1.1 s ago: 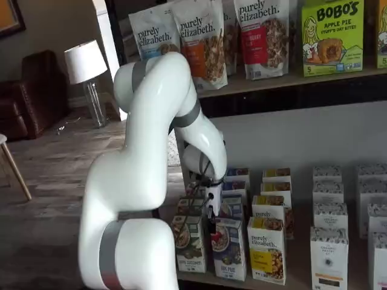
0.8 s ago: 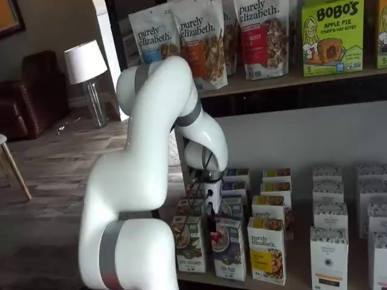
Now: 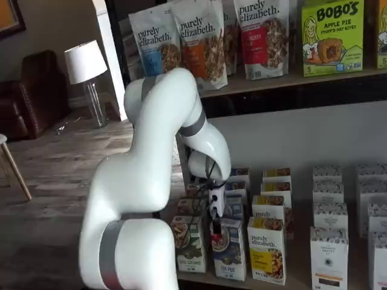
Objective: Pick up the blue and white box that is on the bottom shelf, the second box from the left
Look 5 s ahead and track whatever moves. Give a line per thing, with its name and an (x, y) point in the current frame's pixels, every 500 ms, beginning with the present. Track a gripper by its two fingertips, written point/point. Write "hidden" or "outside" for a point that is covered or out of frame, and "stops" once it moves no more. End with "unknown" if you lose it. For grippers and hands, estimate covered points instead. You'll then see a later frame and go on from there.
blue and white box: (229, 249) (229, 249) (229, 249) (229, 249) (229, 249) (229, 249) (229, 249) (226, 252) (223, 257) (221, 261) (214, 265)
gripper: (217, 231)/(221, 212) (222, 231)/(226, 213) (223, 231)/(227, 215) (222, 234)/(226, 218) (221, 236)/(225, 219) (222, 234)/(225, 222) (222, 234)/(225, 222) (222, 233)/(224, 224) (219, 235)/(221, 227) (215, 243)/(217, 233) (207, 248)/(210, 238)

